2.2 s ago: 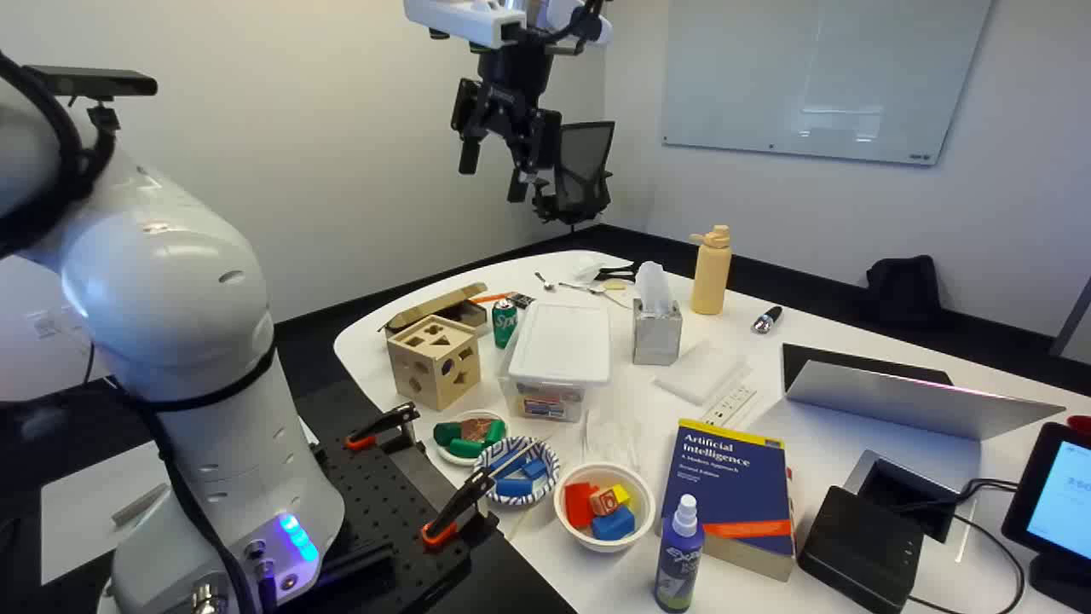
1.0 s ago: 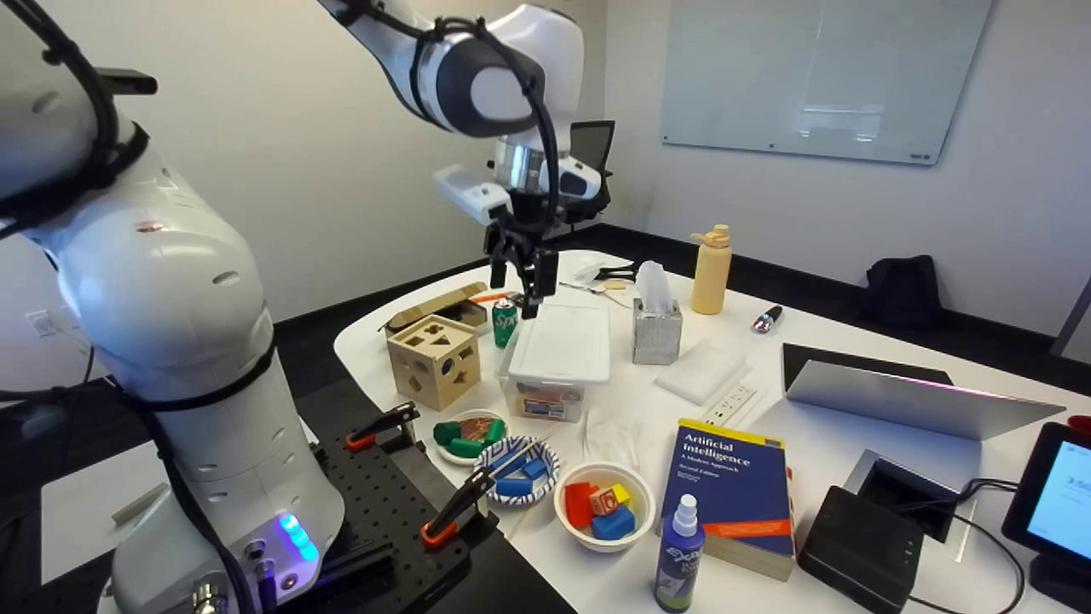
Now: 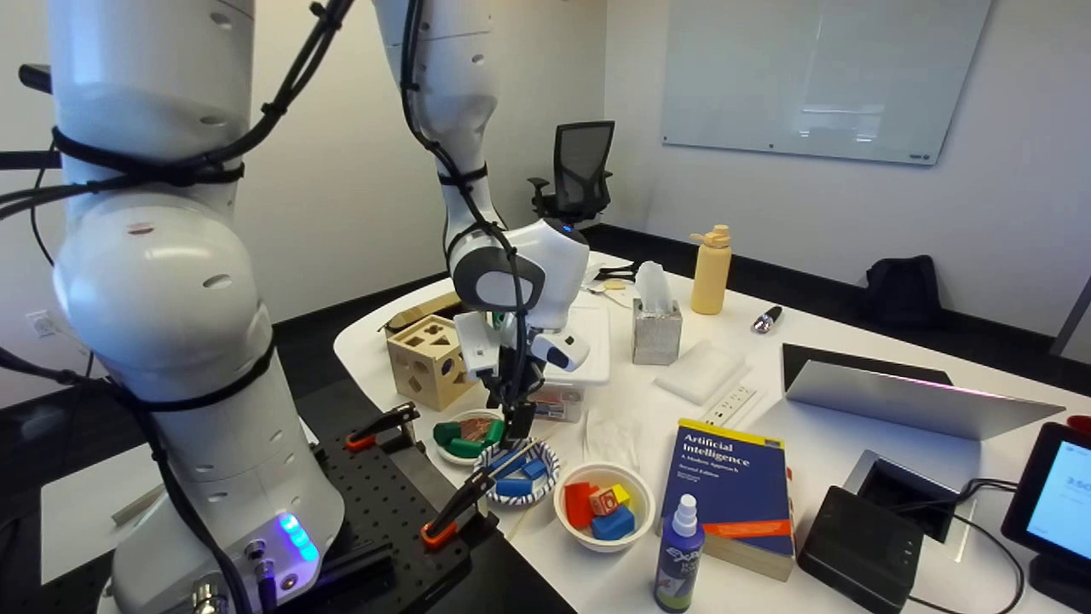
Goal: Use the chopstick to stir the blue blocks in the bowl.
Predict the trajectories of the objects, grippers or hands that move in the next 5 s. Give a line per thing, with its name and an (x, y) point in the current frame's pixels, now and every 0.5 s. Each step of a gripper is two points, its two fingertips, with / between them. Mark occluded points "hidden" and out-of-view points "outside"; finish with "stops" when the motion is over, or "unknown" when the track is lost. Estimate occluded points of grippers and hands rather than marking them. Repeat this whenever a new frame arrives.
wooden chopstick: (508, 459) (508, 459) (508, 459) (508, 459) (508, 459) (508, 457) (498, 419) (473, 374) (448, 368) (437, 391) (454, 412)
gripper: (506, 447)/(493, 410) (509, 460)/(487, 426) (518, 472)/(491, 441) (516, 478)/(495, 456) (508, 473)/(503, 468) (507, 467)/(505, 465) (503, 426)/(502, 424) (477, 370)/(477, 368) (449, 370)/(450, 367) (430, 391)/(432, 387) (447, 412)/(448, 409)

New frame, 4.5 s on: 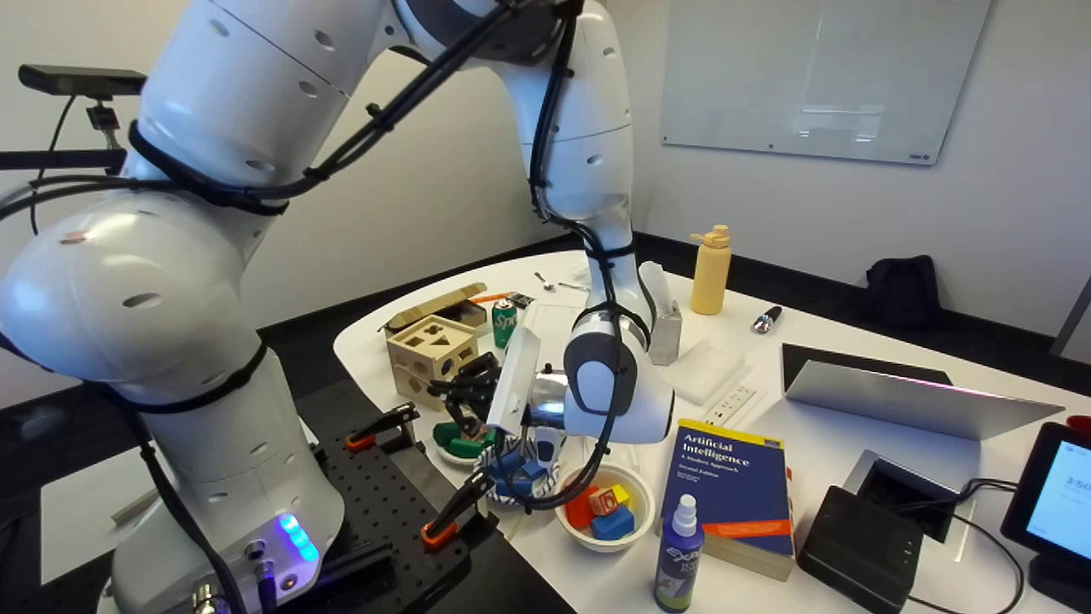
wooden chopstick: (436, 392) (456, 413) (462, 423) (468, 431) (467, 424) (470, 421) (476, 424) (473, 422) (465, 411) (483, 424) (477, 424)
gripper: (431, 392)/(432, 389) (448, 413)/(450, 410) (462, 417)/(463, 414) (466, 432)/(467, 429) (456, 422)/(458, 419) (468, 417)/(469, 414) (475, 423)/(476, 420) (466, 423)/(468, 420) (458, 410)/(459, 408) (475, 425)/(476, 422) (465, 428)/(466, 425)

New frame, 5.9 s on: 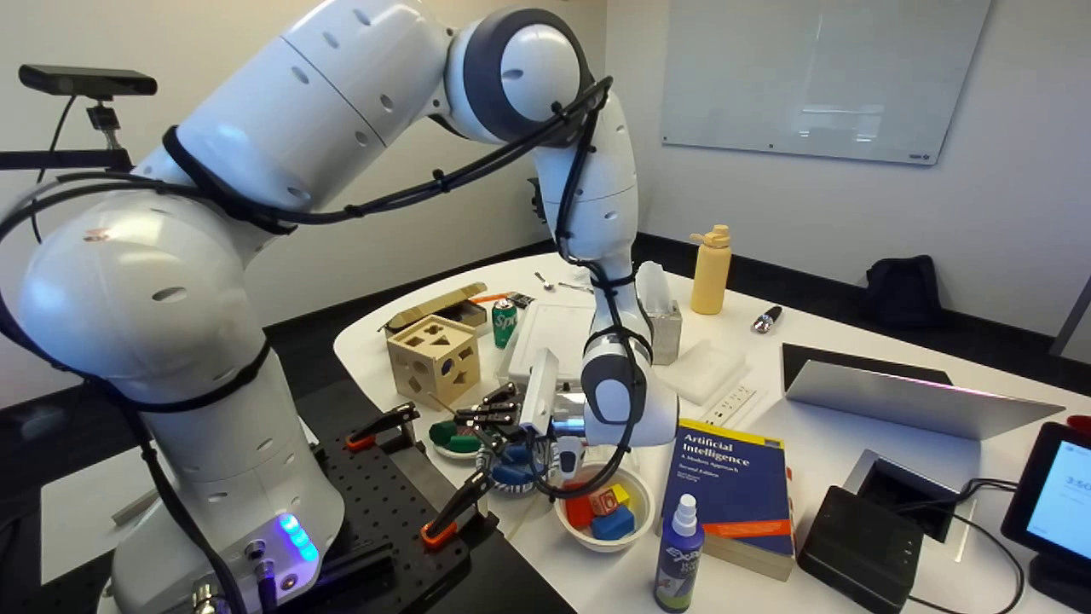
wooden chopstick: (464, 421) (472, 425) (468, 424) (463, 418) (478, 408) (500, 415) (525, 433) (544, 436) (548, 441) (553, 442) (559, 443)
gripper: (457, 423)/(458, 420) (470, 428)/(471, 425) (462, 430)/(463, 427) (455, 426)/(456, 423) (476, 408)/(476, 405) (500, 423)/(500, 420) (526, 437)/(525, 434) (544, 439)/(543, 437) (550, 451)/(547, 443) (533, 427)/(520, 398) (522, 379)/(505, 350)

